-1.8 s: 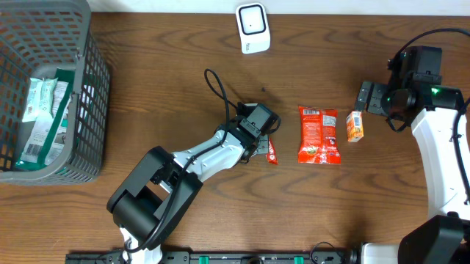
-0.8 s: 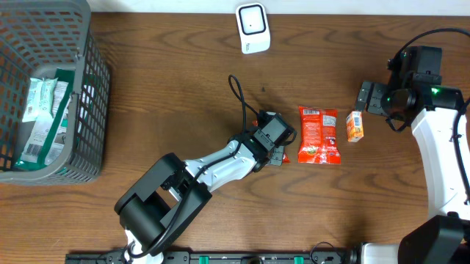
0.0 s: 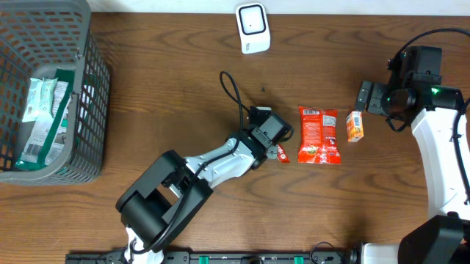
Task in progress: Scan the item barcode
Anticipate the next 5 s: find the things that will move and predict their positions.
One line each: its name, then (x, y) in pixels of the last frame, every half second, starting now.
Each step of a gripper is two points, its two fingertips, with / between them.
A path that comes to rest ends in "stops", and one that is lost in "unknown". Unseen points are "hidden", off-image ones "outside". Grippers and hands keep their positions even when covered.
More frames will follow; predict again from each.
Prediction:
red stick sachet: (271, 140) (281, 139) stops
robot's left gripper: (259, 141)/(261, 141) (272, 136)/(276, 136) (263, 139)/(266, 139) (263, 151)/(266, 151) (271, 160)/(275, 160) (256, 158)/(264, 160) (135, 28)/(173, 23) outside/(6, 61) (4, 103)/(30, 83) (30, 111)/(56, 98) (32, 108)/(58, 97)

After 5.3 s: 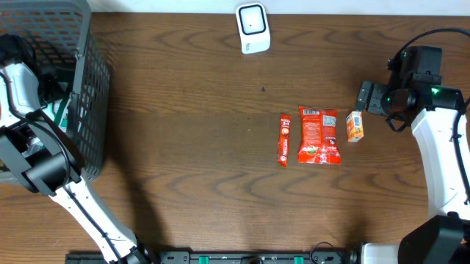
pale mint wipes packet: (41, 101) (41, 100) (1, 87) (116, 104) (203, 114) (212, 126) (218, 139) stops
robot's left gripper: (35, 107)/(55, 99) (40, 100)/(43, 99) outside (115, 108)/(119, 106) (202, 125)/(205, 124) (210, 132)/(218, 130) (207, 128)/(221, 126) (219, 138)/(221, 138) (222, 149)/(223, 149) (213, 144)/(215, 144) (204, 159)/(206, 159)

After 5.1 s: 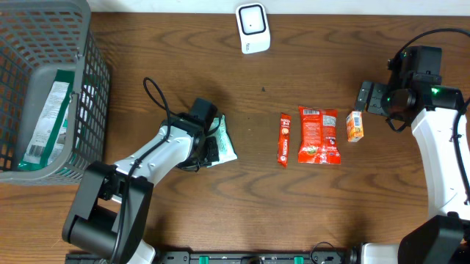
pale mint wipes packet: (218, 141) (218, 141) (218, 141) (218, 141) (218, 141) (219, 141) (226, 141) (242, 139) (261, 138) (269, 138) (270, 137)
robot's left gripper: (203, 161)/(205, 161) (204, 139)/(210, 138) (204, 131)/(210, 130) (197, 127)/(203, 126) (183, 123)/(189, 122) (192, 137)/(197, 136) (203, 141)/(209, 140) (219, 140)/(225, 139) (242, 140)/(248, 140) (245, 136)/(254, 137) (246, 135)/(255, 137)

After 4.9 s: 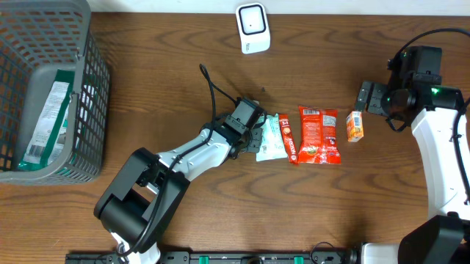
robot's left gripper: (246, 135)/(255, 137) (248, 135)/(256, 137) (251, 135)/(262, 138) (217, 116)/(241, 120) (54, 70)/(91, 53) (22, 115)/(49, 92) (40, 123)/(64, 103) (44, 127)/(69, 107) (45, 127)/(70, 107) (50, 132)/(75, 112) (51, 132)/(80, 113)

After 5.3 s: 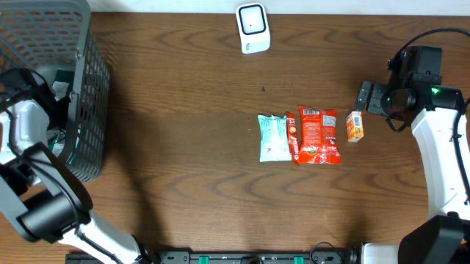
large green and white pouch: (56, 120) (56, 117) (54, 118) (54, 118) (53, 118) (50, 119) (49, 120) (49, 120) (48, 120) (47, 117) (44, 125)
robot's left gripper: (57, 132)/(86, 114) (64, 130)/(76, 123) (58, 131)/(83, 116) (59, 133)/(87, 117) (63, 132)/(76, 124) (60, 123)/(67, 119) (56, 131)/(81, 117) (55, 133)/(81, 119) (59, 130)/(69, 125) (49, 122)/(50, 122) outside

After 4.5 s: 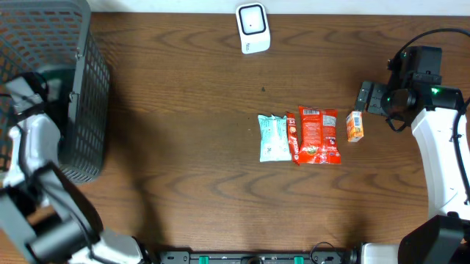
large green and white pouch: (47, 117) (44, 125) (49, 123) (53, 121) (53, 120) (50, 116) (22, 89) (28, 82) (167, 96) (213, 111) (235, 125)
robot's left gripper: (49, 122)/(50, 122) outside (22, 120)/(52, 99) (63, 131)/(90, 116) (65, 126)/(79, 120) (59, 123)/(60, 122) (11, 92)/(12, 90) (22, 78)/(24, 78) (173, 106)/(174, 106) (233, 114)/(233, 114) (236, 126)/(237, 126)

